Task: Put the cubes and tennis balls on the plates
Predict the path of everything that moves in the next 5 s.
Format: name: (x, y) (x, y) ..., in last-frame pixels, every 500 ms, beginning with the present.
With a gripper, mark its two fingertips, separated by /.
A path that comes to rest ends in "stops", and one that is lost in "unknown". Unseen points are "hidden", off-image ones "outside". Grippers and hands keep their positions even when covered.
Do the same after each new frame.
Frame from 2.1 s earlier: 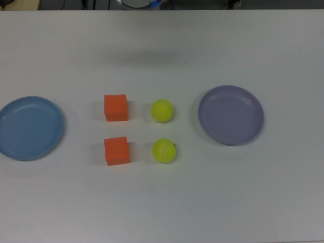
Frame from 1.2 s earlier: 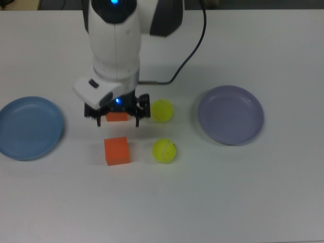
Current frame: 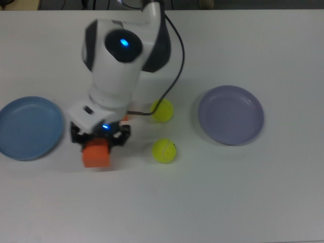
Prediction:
orange cube: (97, 154) (14, 130) (37, 134) (36, 135) (38, 133) (38, 133) (38, 133) (38, 133) (37, 134) (34, 136) (34, 136)
orange cube: (116, 108) (116, 108) (116, 108) (116, 108) (116, 108) (112, 110) (91, 114) (28, 106) (9, 115) (12, 129) (12, 129)
gripper: (82, 149)/(105, 151) (0, 121)/(24, 128) outside/(33, 116) (70, 89)/(104, 90) (100, 97)/(129, 95) (94, 108)/(121, 106) (75, 110)/(98, 112) outside/(23, 99) outside/(18, 105) (59, 115)/(95, 119) (144, 139)/(176, 135)

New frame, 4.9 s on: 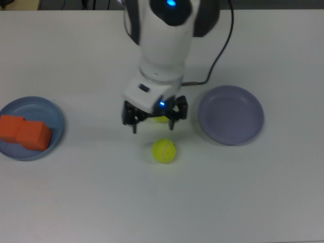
yellow tennis ball: (165, 151) (161, 153) (159, 155) (200, 132) (226, 116) (238, 111) (242, 108) stops
yellow tennis ball: (163, 110) (163, 110) (163, 110) (163, 110) (163, 110) (163, 110) (163, 110) (153, 113) (200, 118) (212, 116) (219, 110)
gripper: (134, 131)/(168, 129) (144, 150)/(173, 145) (145, 152)/(164, 149) (186, 131)/(205, 127) (211, 108)/(236, 104) (175, 103)/(204, 101) (154, 107)/(180, 105) (139, 114)/(160, 113) (185, 123)/(204, 119) (205, 116)/(231, 112) (132, 66)/(169, 68)

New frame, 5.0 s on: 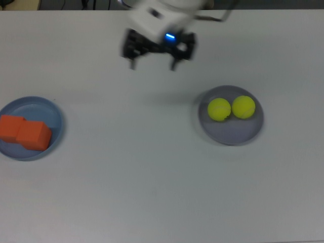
gripper: (124, 63)/(161, 65) (56, 46)/(96, 51) (30, 27)/(71, 36) outside/(30, 3) outside outside outside outside outside outside outside

